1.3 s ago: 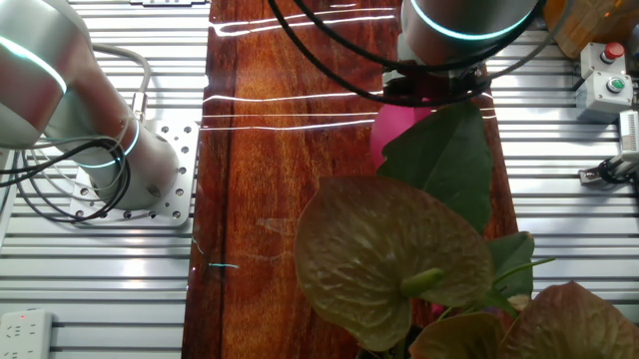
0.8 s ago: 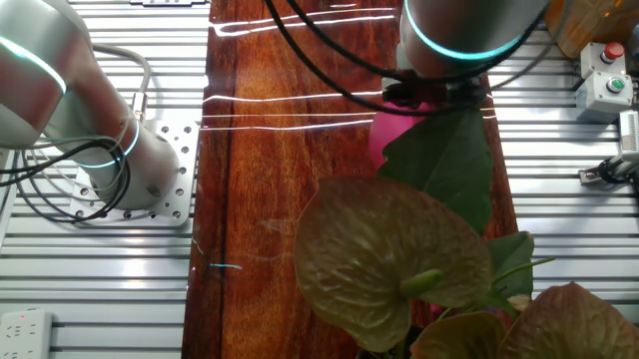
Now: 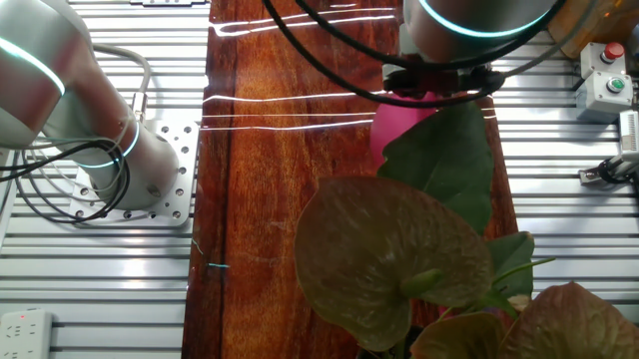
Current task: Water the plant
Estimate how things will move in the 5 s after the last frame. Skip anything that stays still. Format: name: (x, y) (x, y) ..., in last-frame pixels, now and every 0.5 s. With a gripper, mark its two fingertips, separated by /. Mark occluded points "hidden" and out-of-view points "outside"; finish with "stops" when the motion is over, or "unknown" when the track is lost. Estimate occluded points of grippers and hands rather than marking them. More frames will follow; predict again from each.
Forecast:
black robot gripper: (413, 95)/(431, 96) (413, 98)/(431, 99) (413, 102)/(431, 103) (412, 106)/(430, 107) stops

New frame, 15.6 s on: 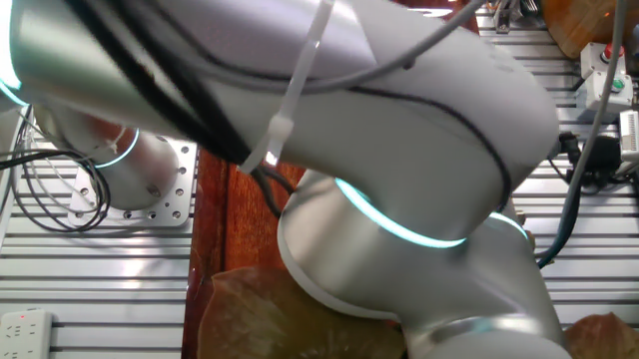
black robot gripper: (410, 127)/(428, 128) (410, 118)/(429, 119) (409, 110)/(429, 111) (410, 103)/(433, 104) (411, 96)/(437, 98) (417, 83)/(441, 85) (422, 80)/(441, 82) (424, 77)/(446, 79) (414, 76)/(455, 86) (406, 73)/(461, 91) (407, 67)/(459, 93)

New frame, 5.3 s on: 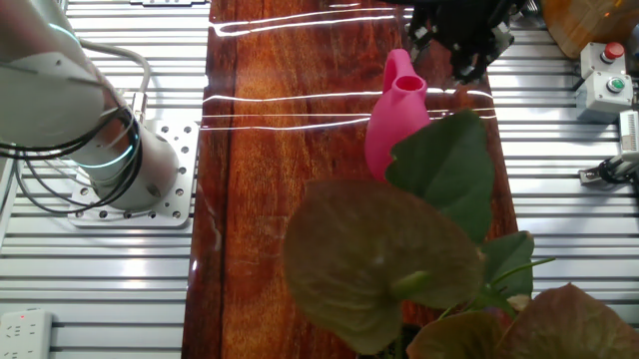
black robot gripper: (410, 64)/(456, 93) (410, 50)/(443, 74) (407, 43)/(433, 64) (403, 48)/(434, 67) (398, 51)/(446, 64) (397, 60)/(447, 62) (391, 67)/(447, 65) (388, 73)/(446, 70) (385, 81)/(443, 78) (383, 85)/(440, 82) (382, 86)/(439, 84)

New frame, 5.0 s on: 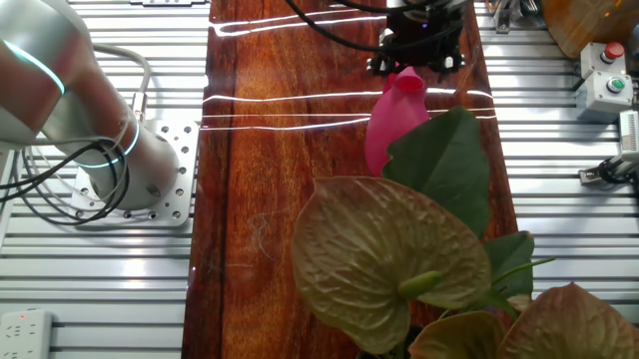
black robot gripper: (382, 86)/(439, 84) (382, 86)/(439, 84) (386, 86)/(437, 84) (395, 87)/(430, 85) (405, 87)/(423, 86) (406, 87)/(424, 86) (408, 85)/(426, 85) stops

